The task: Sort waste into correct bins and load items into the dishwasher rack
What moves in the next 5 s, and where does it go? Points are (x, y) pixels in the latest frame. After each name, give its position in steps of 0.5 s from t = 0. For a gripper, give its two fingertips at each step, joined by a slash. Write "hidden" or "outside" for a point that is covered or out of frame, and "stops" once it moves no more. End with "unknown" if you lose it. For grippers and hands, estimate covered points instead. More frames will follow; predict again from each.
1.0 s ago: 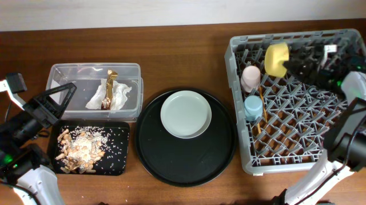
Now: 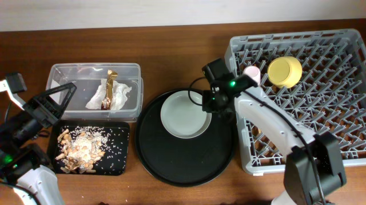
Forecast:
pale grey plate: (186, 114) (190, 109) (305, 96) (292, 104) stops
robot's left gripper: (74, 86)/(74, 86) (74, 86)/(75, 86) (74, 86)/(74, 86) (74, 86)/(74, 86) (74, 86)/(74, 86) (74, 86)/(75, 86) (74, 86)/(74, 86) (74, 86)/(74, 86) (145, 97)/(149, 124) (103, 129)/(118, 120) (91, 131)/(123, 130)
robot's right gripper: (209, 106)/(214, 106) (212, 109)/(212, 109) (329, 89)/(329, 89) (263, 96)/(288, 81) (218, 104)/(240, 85) (274, 143)/(320, 127) (245, 128)/(275, 118) (244, 130)/(273, 121) stops

